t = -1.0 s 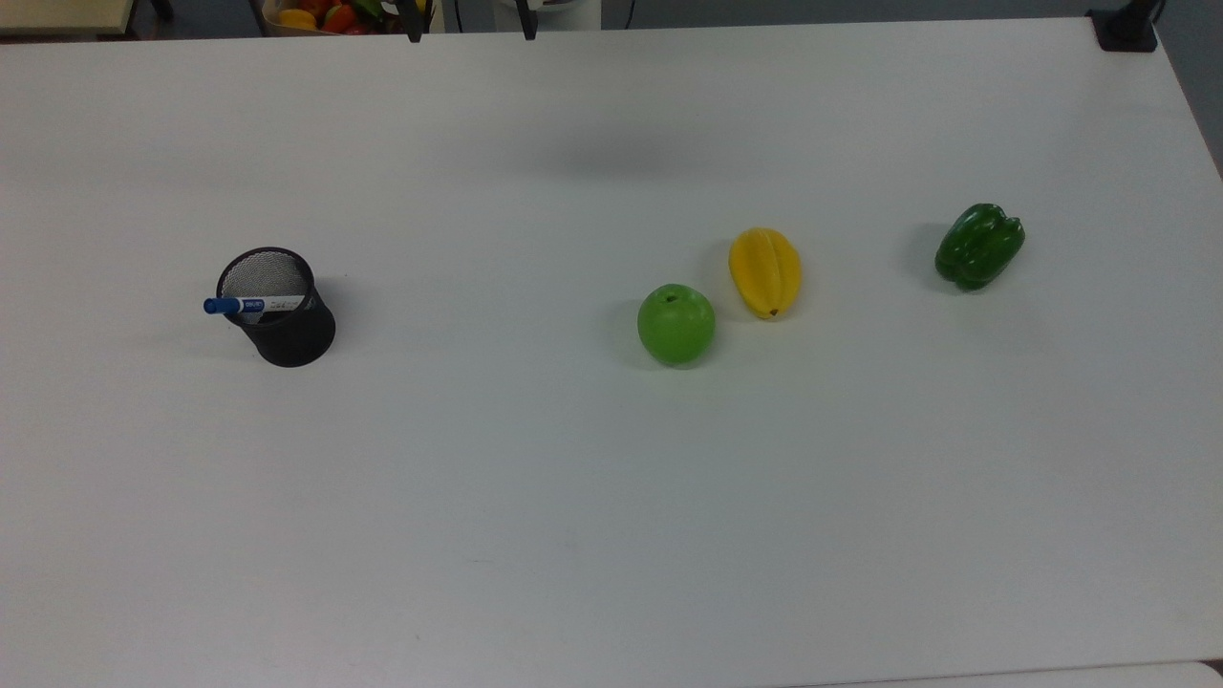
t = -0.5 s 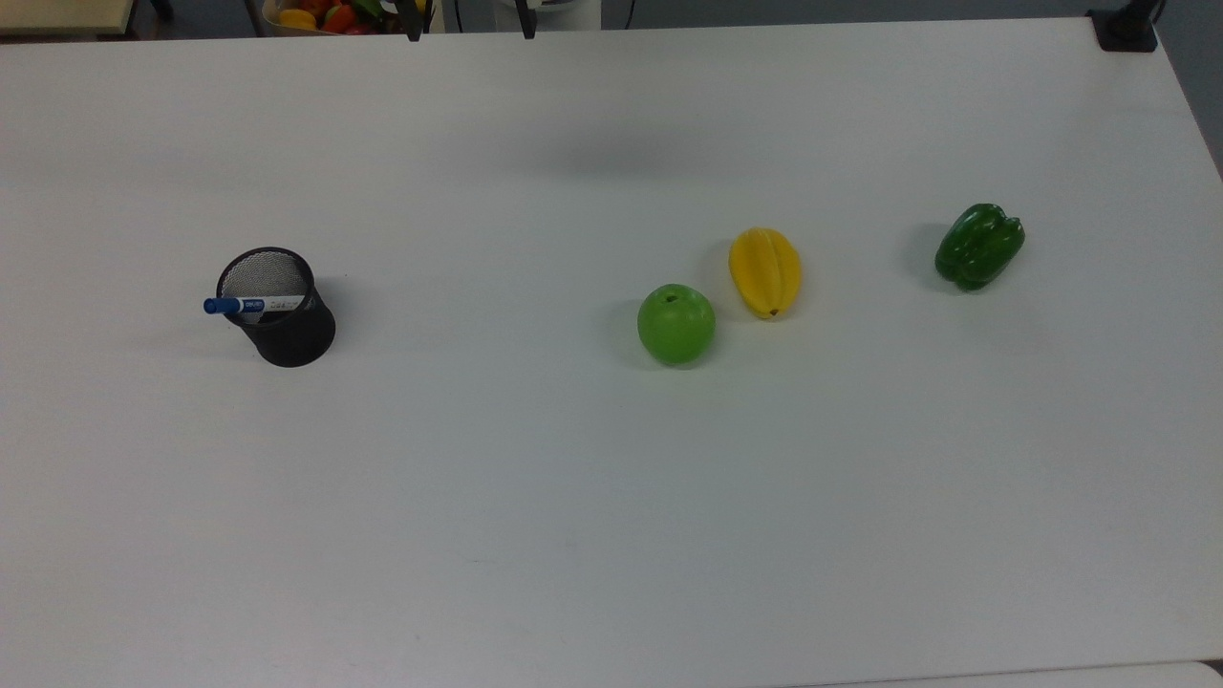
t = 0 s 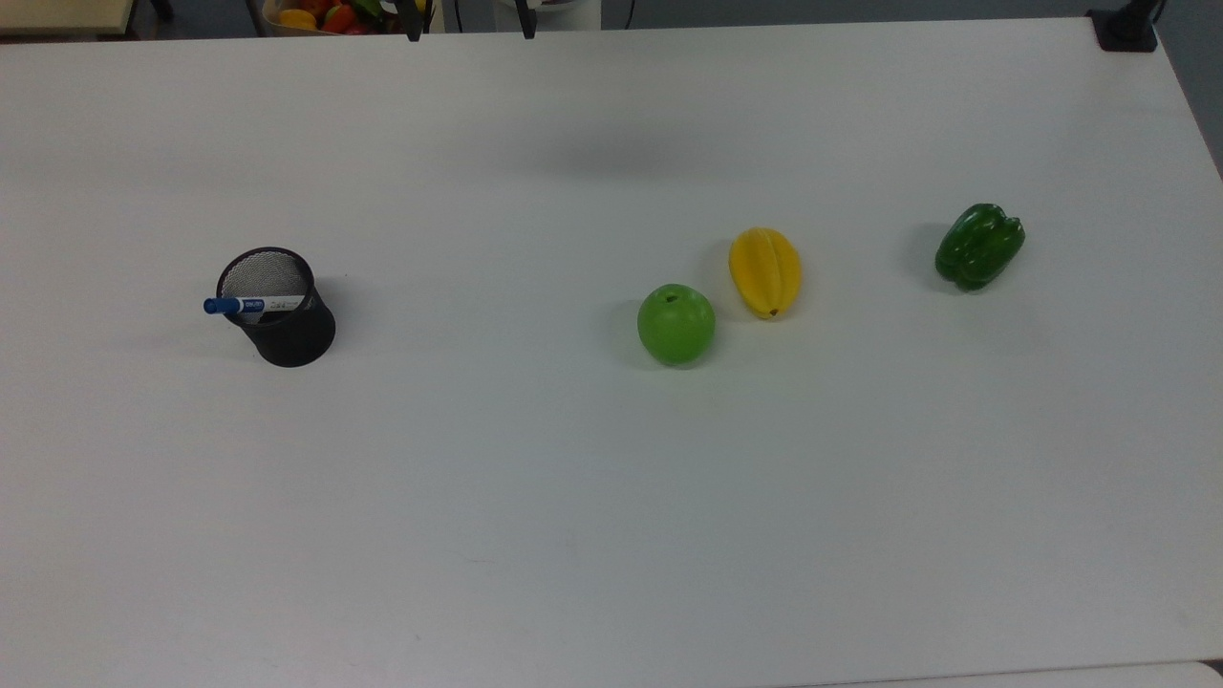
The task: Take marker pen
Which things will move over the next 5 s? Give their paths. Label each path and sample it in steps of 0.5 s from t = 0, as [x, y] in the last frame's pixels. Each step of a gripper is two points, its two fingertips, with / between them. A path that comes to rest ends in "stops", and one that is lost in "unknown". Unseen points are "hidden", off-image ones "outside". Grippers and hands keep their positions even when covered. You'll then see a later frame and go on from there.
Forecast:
blue and white marker pen: [262, 304] [262, 304] [262, 304] [262, 304] [262, 304] [262, 304] [259, 305] [249, 301] [237, 297] [196, 266] [228, 214]
gripper: [421, 39]/[524, 34] [377, 46]/[484, 45] [239, 117]/[338, 140] [167, 186]/[255, 224] [169, 258]/[243, 294] [192, 294]/[244, 320] [198, 318]/[243, 339] [211, 327]/[227, 335] [201, 321]/[217, 329] [157, 276]/[175, 285] [154, 211]/[173, 219]

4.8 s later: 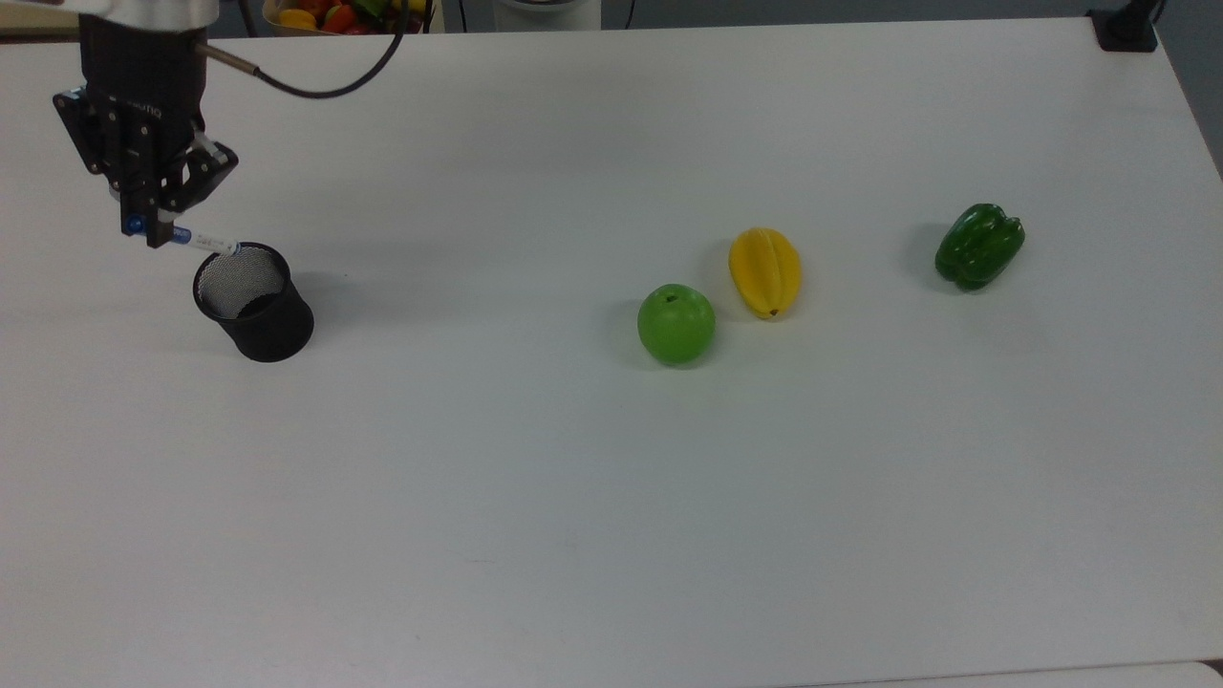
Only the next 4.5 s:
blue and white marker pen: [183, 237] [308, 172] [430, 141] [515, 177] [557, 220] [580, 250] [585, 262] stops
gripper: [139, 233]/[158, 242] [223, 148]/[244, 154] [420, 143]/[441, 146] [512, 224]/[531, 224] [566, 273]/[582, 272] [583, 308]/[600, 307] [567, 314]/[625, 309] [553, 310]/[637, 302] [506, 208]/[601, 207] [471, 28]/[572, 37]

